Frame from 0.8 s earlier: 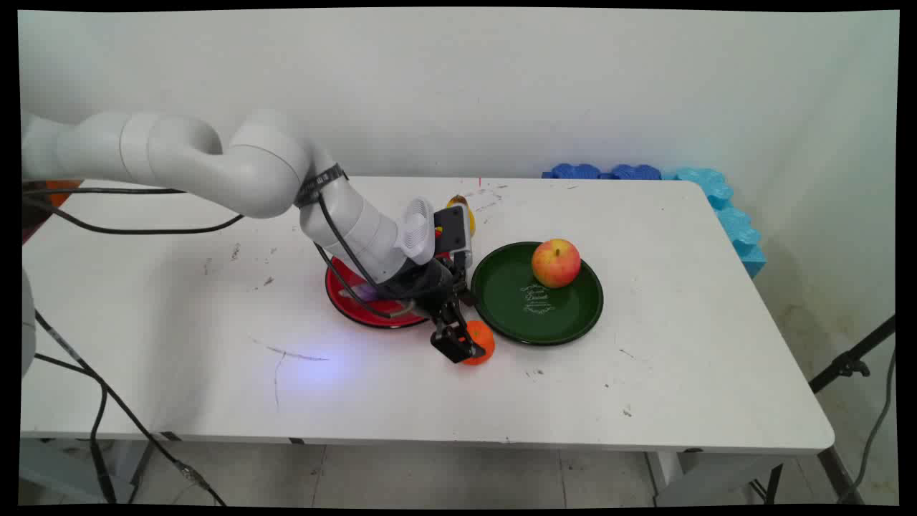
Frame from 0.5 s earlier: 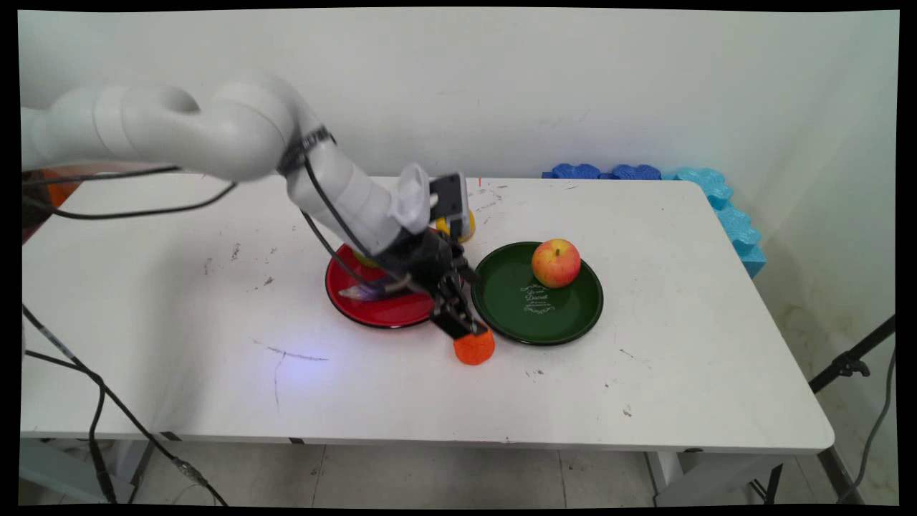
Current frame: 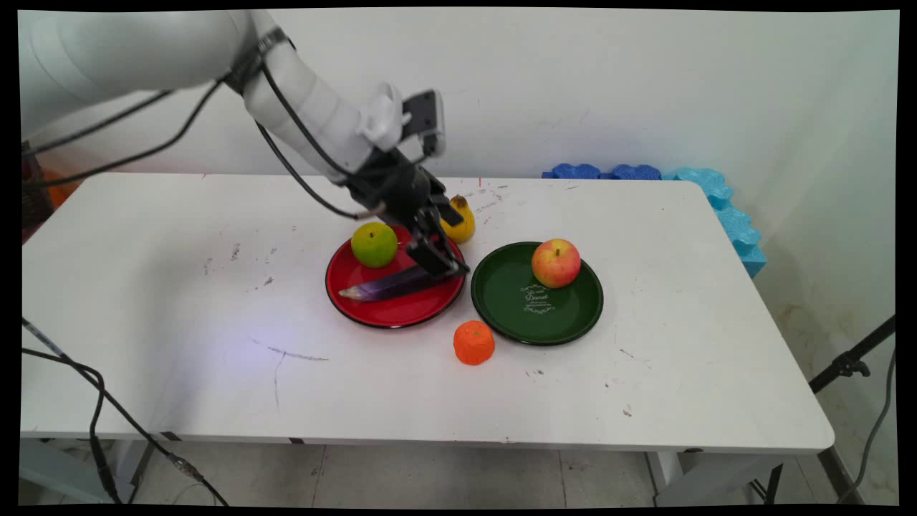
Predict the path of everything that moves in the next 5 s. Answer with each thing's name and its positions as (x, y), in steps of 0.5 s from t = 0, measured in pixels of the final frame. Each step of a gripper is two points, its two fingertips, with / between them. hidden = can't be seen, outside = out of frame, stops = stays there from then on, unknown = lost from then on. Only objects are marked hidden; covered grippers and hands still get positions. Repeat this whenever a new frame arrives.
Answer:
purple eggplant: (400, 282) (400, 282) (400, 282) (400, 282) (400, 282) (405, 275) (413, 270) (426, 275) (433, 324) (443, 365) (452, 381)
robot gripper: (458, 271)/(461, 221) (429, 247)/(428, 202) (416, 264)/(416, 221) (413, 282)/(415, 240) (419, 289)/(420, 258) (424, 280)/(425, 259) (431, 274)/(433, 256) (447, 280)/(451, 259) (456, 333)/(460, 311) (464, 375)/(467, 352) (472, 391)/(474, 368)

